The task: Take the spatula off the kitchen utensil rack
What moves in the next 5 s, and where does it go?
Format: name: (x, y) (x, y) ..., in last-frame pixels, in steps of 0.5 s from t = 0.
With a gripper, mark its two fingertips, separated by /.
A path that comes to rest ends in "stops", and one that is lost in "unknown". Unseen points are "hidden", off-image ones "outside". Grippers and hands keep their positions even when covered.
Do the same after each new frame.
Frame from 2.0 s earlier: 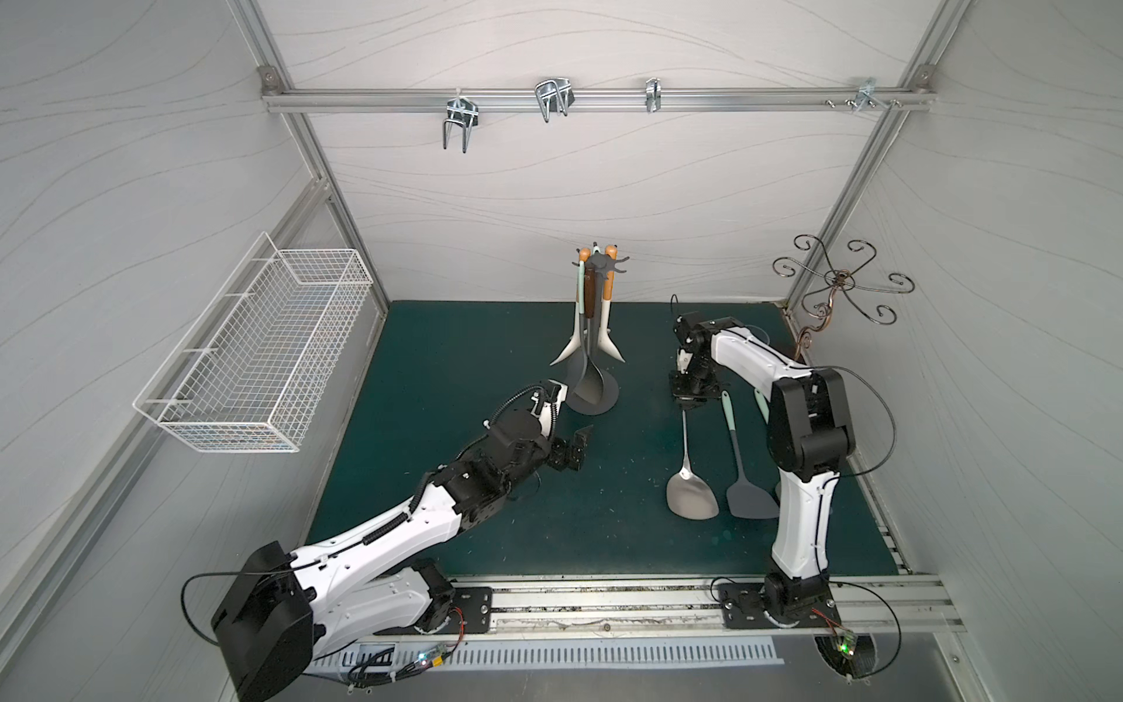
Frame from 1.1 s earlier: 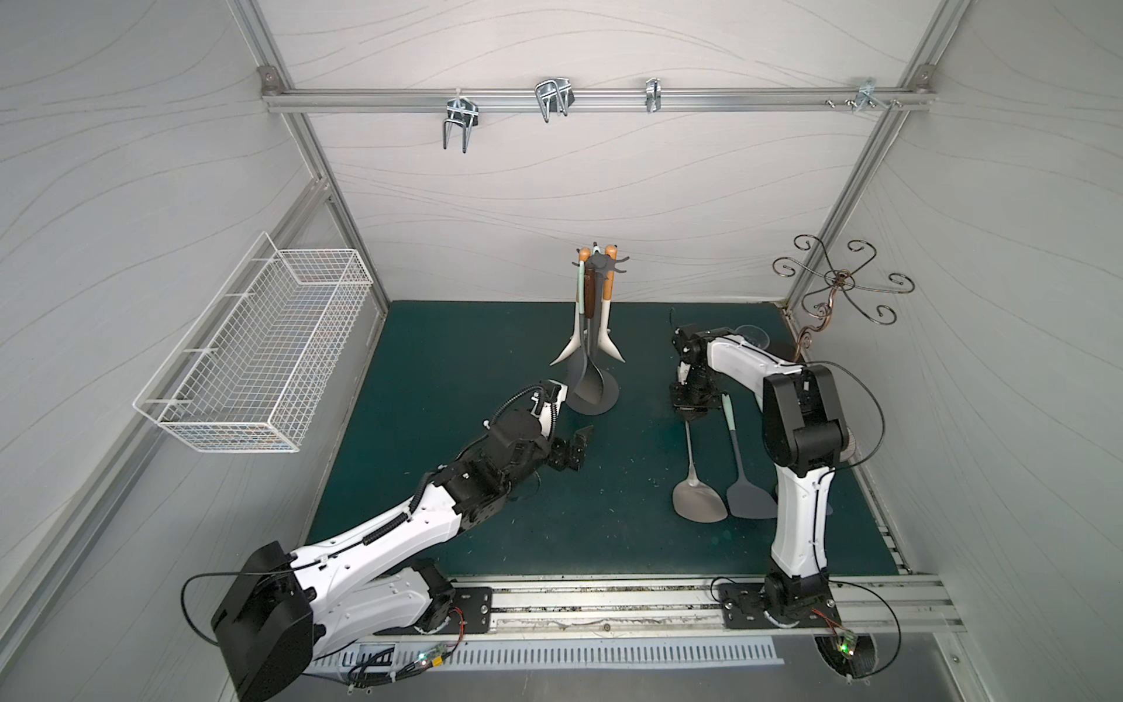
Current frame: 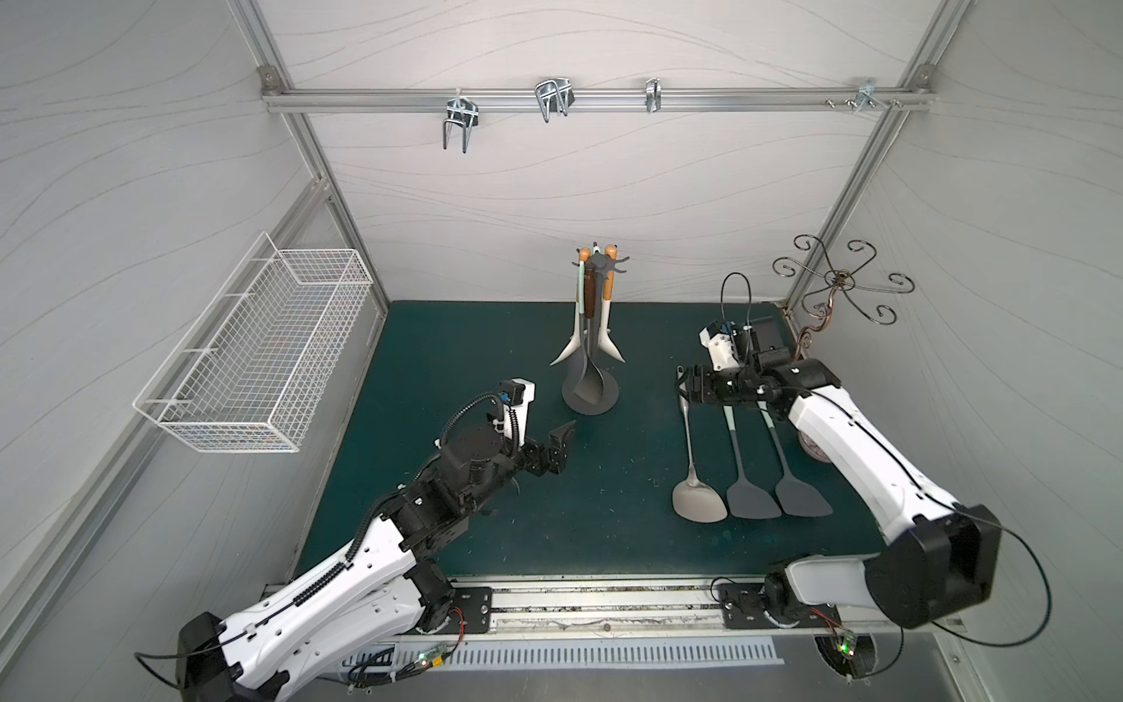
steel spatula with brown wooden handle: (591, 333) (591, 333) (591, 333) (591, 333) (591, 333) (591, 334) (591, 335) (592, 336) (595, 345) (597, 354) (621, 365)
left gripper: (576, 421)/(565, 449) (547, 432)/(537, 462) (548, 413)/(540, 440) (546, 389)/(541, 411) (547, 387)/(542, 408) (546, 399)/(541, 420) (549, 401)/(543, 422) (551, 402)/(544, 423) (553, 402)/(546, 423) (555, 401)/(548, 424) (565, 407)/(556, 432)
right gripper: (674, 384)/(681, 397) (669, 402)/(684, 426) (643, 402)/(663, 429) (598, 379)/(616, 404) (580, 355)/(593, 376) (577, 348)/(591, 363) (577, 349)/(590, 361) (580, 352)/(590, 360) (585, 359)/(596, 364) (594, 351)/(604, 355) (622, 343)/(631, 350)

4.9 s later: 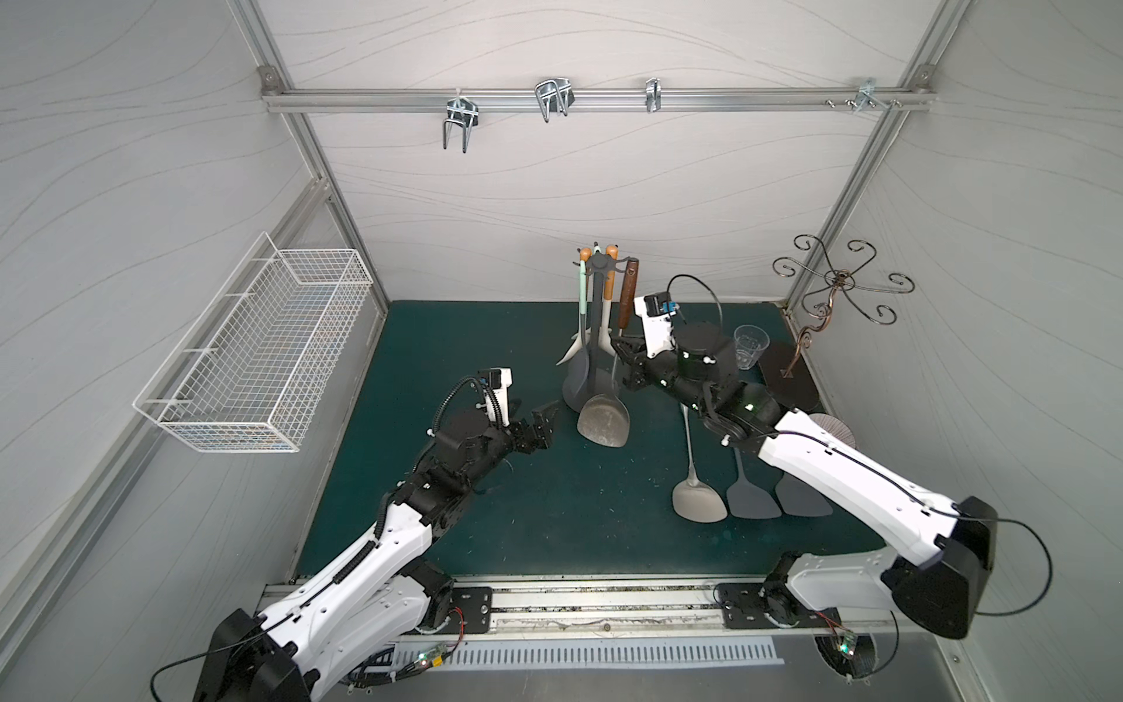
steel spatula with brown wooden handle: (612, 363) (677, 377) (667, 419) (654, 437) (643, 448) (637, 455) stops
left gripper: (560, 404)/(551, 428) (602, 430)/(590, 453) (607, 435)/(595, 456) (587, 422)/(579, 445) (574, 416)/(567, 437) (576, 414)/(568, 437) (577, 411)/(569, 433) (579, 409)/(570, 432) (577, 407)/(568, 432) (574, 409)/(563, 439) (563, 414)/(553, 449)
right gripper: (612, 342)/(621, 349) (686, 347)/(693, 355) (676, 376)/(681, 384) (657, 393)/(665, 399) (642, 406)/(650, 409) (633, 413)/(642, 415) (632, 418)/(640, 420) (631, 423)/(641, 423) (629, 416)/(645, 421) (644, 393)/(663, 411) (672, 418)/(701, 453)

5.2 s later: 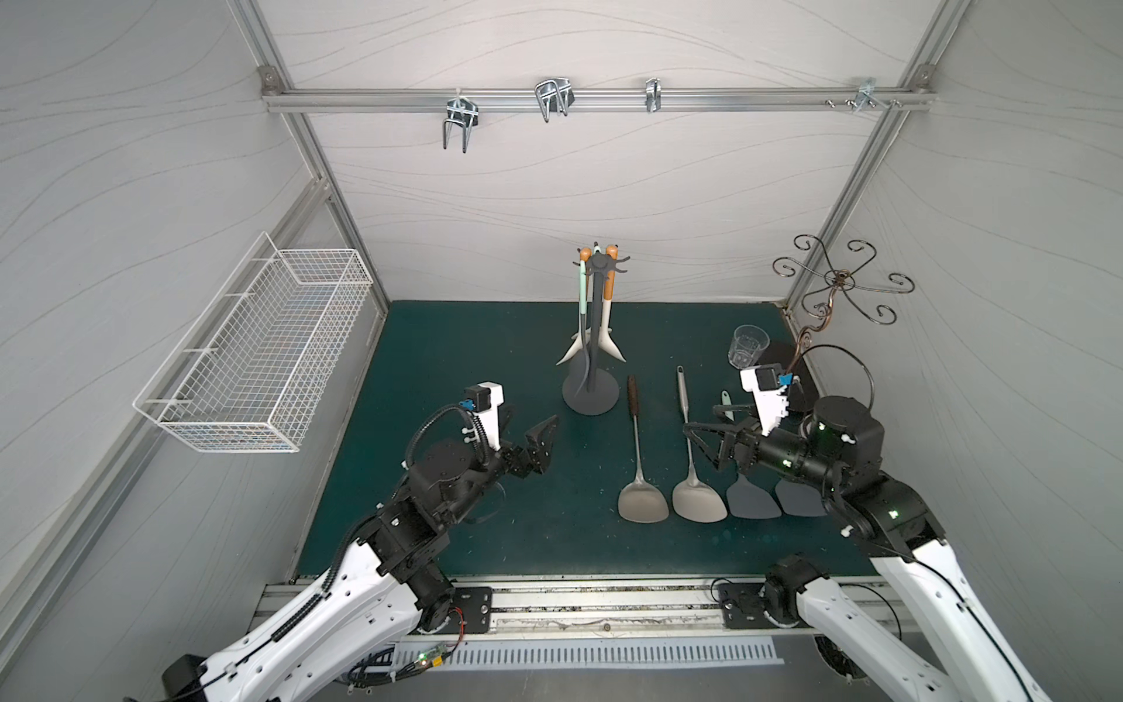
grey spatula with mint handle: (579, 333) (579, 333) (579, 333) (579, 333) (579, 333) (582, 333) (583, 332) (581, 333) (575, 337) (561, 339) (542, 345)
left gripper: (560, 416)/(549, 453) (565, 390)/(554, 416) (562, 353)/(550, 373) (579, 326)/(565, 345) (587, 313)/(577, 331) (594, 320)/(584, 335) (592, 320)/(584, 331) (590, 321)/(583, 330) (584, 325)/(577, 334) (570, 327)/(563, 335) (550, 331)/(542, 337)
right gripper: (681, 426)/(714, 467) (676, 420)/(703, 456) (673, 411)/(692, 442) (667, 411)/(687, 443) (659, 414)/(679, 446) (656, 416)/(676, 449) stops

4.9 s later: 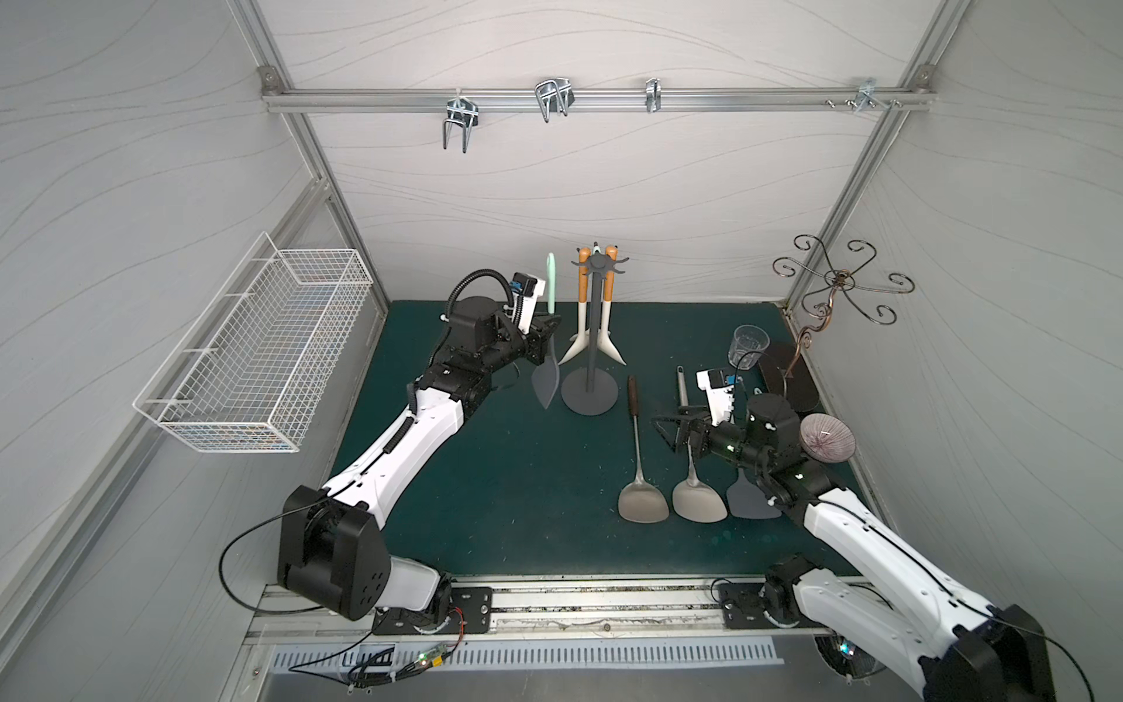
grey spatula with mint handle: (547, 339) (521, 370) (512, 430) (516, 453) (530, 462) (539, 462) stops
left gripper: (556, 325)/(547, 332) (527, 354)/(518, 358) (519, 400)/(511, 402) (525, 421)/(516, 421) (539, 432)/(530, 432) (547, 433)/(538, 433) (550, 435)/(540, 435) (556, 432)/(538, 432) (554, 428)/(525, 431) (542, 426)/(507, 435) (549, 423)/(522, 436)
right gripper: (651, 416)/(674, 449) (639, 411)/(664, 443) (623, 400)/(651, 432) (628, 414)/(653, 444) (628, 414)/(653, 444) (628, 414)/(653, 444) (628, 414)/(653, 444) (628, 414)/(653, 444) (634, 413)/(659, 445) stops

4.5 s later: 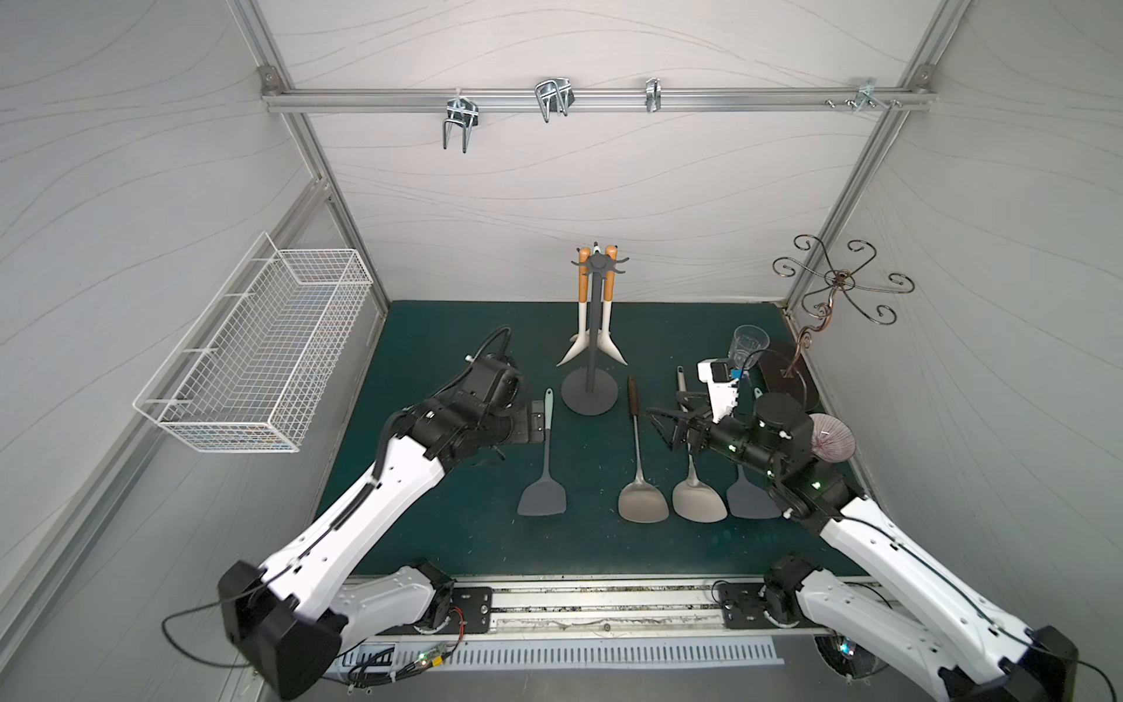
left gripper: (542, 426)/(507, 435) (549, 423)/(522, 436) (555, 420)/(537, 437) (563, 373)/(549, 391) (569, 327)/(556, 347) (570, 301)/(570, 318) (574, 295)/(580, 309) (580, 299)/(584, 312) (584, 306)/(586, 316) (580, 310)/(578, 318) (574, 320)/(568, 328)
right gripper: (644, 411)/(670, 446) (637, 415)/(666, 449) (630, 419)/(661, 452) (632, 393)/(656, 419) (627, 371)/(651, 395) (620, 360)/(646, 385) (617, 355)/(643, 381) stops

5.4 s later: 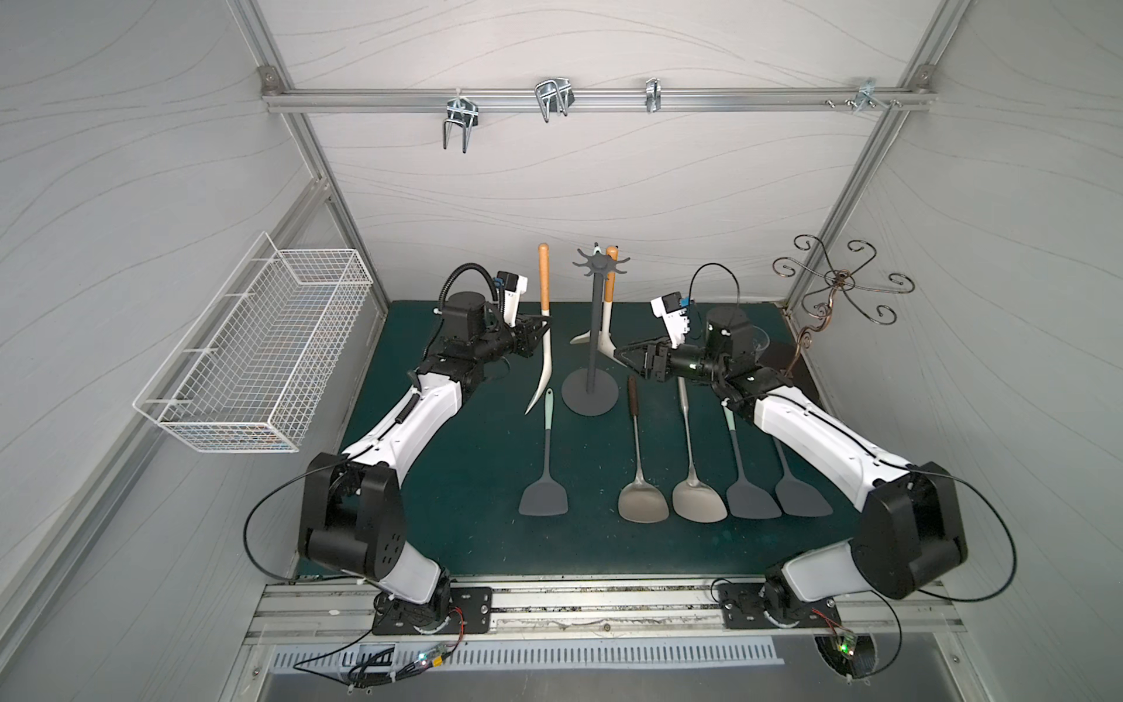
cream spatula with orange handle: (542, 332) (511, 372) (481, 412) (484, 429) (488, 446) (493, 450) (495, 454) stops
left gripper: (551, 321)/(544, 330) (522, 355)/(514, 361) (493, 390)/(484, 391) (497, 401)/(488, 401) (500, 412)/(491, 411) (507, 418)/(498, 416) (509, 423)/(500, 421) (510, 429)/(499, 426) (518, 432)/(493, 426) (522, 422)/(494, 418) (527, 413)/(495, 409)
right gripper: (614, 349)/(640, 376) (618, 367)/(643, 392) (621, 384)/(646, 409) (619, 389)/(644, 412) (618, 393)/(642, 416) (614, 396)/(638, 417) (610, 398)/(634, 420) (607, 402)/(632, 423) (607, 404)/(632, 425) (611, 406)/(636, 429) (615, 408)/(641, 433)

